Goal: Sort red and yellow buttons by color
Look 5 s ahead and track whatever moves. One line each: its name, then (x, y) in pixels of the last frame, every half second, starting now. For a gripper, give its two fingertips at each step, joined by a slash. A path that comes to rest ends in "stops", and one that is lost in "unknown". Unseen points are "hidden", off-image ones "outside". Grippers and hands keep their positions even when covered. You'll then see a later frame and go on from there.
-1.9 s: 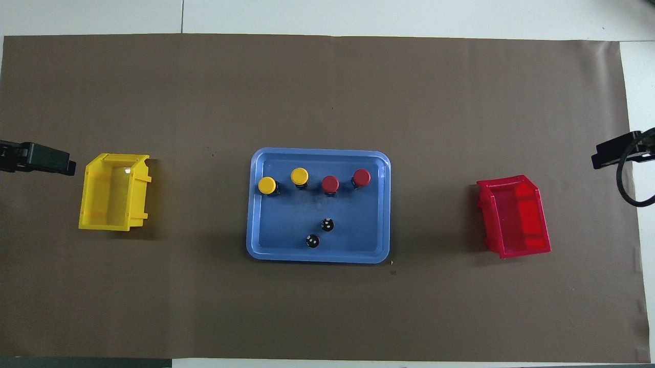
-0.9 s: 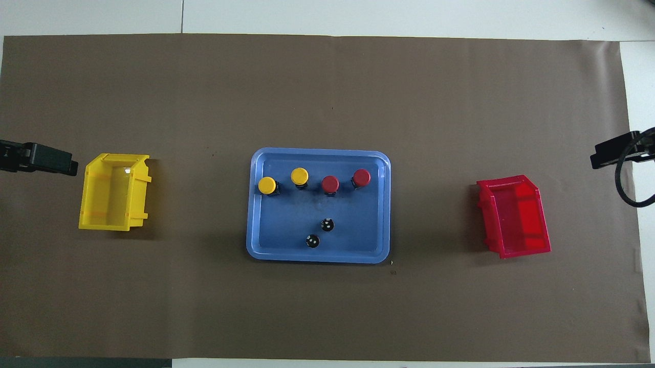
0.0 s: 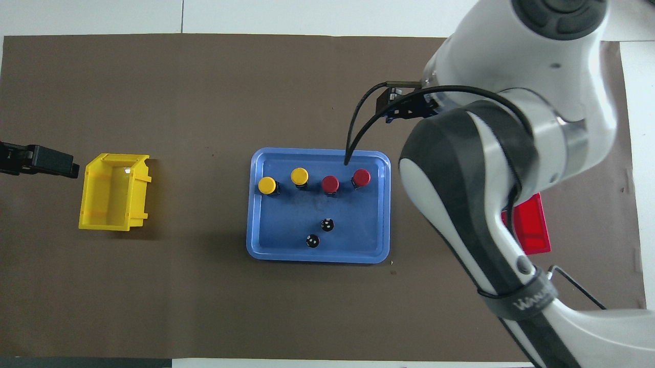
robot's left gripper: (72, 170)/(16, 168) (78, 175)/(24, 173) (147, 172)/(96, 175) (235, 181)/(192, 187) (264, 177)/(225, 185) (277, 183)/(240, 190) (279, 185)/(247, 191) (277, 179)/(247, 184) (281, 180)/(253, 186) (281, 179)/(255, 184) (275, 182)/(253, 187)
robot's right gripper: (436, 120)/(386, 116) (385, 151)/(345, 149) (384, 161)/(352, 162) (373, 170)/(347, 171) (374, 175)/(350, 176) (370, 175)/(353, 176) (422, 161)/(404, 163) (538, 198)/(519, 201) (548, 218)/(530, 220) (536, 223)/(519, 225) (529, 228)/(513, 231)

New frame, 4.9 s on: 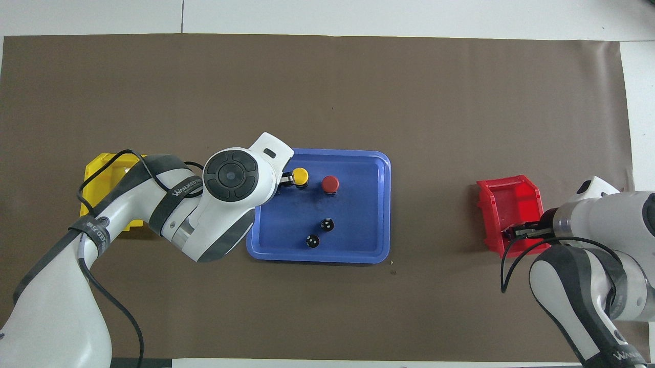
yellow button: hidden hidden (217, 178) (68, 165) (87, 186) (100, 201) (105, 206) (106, 206) (106, 206) (106, 206) hidden
robot's left gripper: (276, 182)/(253, 186) (271, 179)/(254, 183) (233, 174)/(214, 178) (68, 154)/(45, 158) (90, 181)/(71, 183) (107, 197)/(89, 198) (111, 200)/(93, 201) (112, 203)/(95, 204) (112, 202)/(90, 204) (113, 201)/(84, 203) (106, 190)/(69, 193)
robot's right gripper: (530, 227)/(513, 230) (526, 230)/(510, 233) (531, 228)/(505, 233) (529, 200)/(500, 206) (411, 158)/(377, 158) (348, 161)/(316, 160) (342, 170)/(312, 171) (344, 178)/(316, 179) (340, 180)/(321, 181) (347, 171)/(332, 172) (493, 155)/(474, 157)

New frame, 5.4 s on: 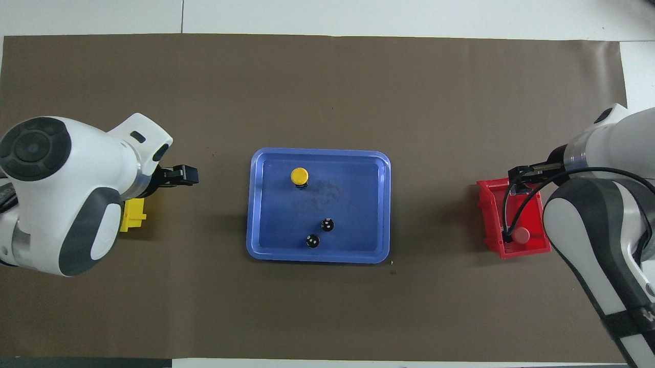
yellow button: (300, 177) (300, 177) hidden hidden hidden hidden hidden hidden hidden (147, 143) (106, 154)
robot's left gripper: (186, 179)/(142, 184) (280, 176)/(239, 184) (313, 171)/(276, 181) (311, 171)/(283, 179) (311, 172)/(287, 179) (310, 172)/(288, 178) (310, 172)/(288, 178) (307, 173)/(290, 178) (270, 157)/(253, 162) (141, 133)/(121, 136) (103, 146)/(84, 147)
robot's right gripper: (534, 177)/(517, 178) (528, 185)/(512, 187) (522, 191)/(507, 193) (518, 195)/(503, 197) (518, 197)/(499, 200) (524, 195)/(497, 199) (551, 176)/(517, 181) (581, 164)/(533, 171) (632, 163)/(577, 167) outside/(622, 149) outside/(619, 156)

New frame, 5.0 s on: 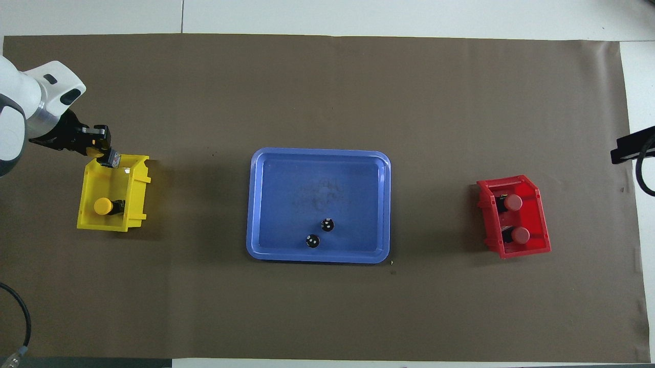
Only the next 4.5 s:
yellow button: (102, 155) (105, 173) (111, 174) stops
robot's left gripper: (104, 148)/(85, 149) (108, 167)/(90, 167) (116, 169)/(98, 169) (119, 171)/(102, 172) (119, 170)/(96, 171) (105, 161)/(69, 163) (76, 159)/(24, 161) (54, 151)/outside (53, 148)/outside unknown

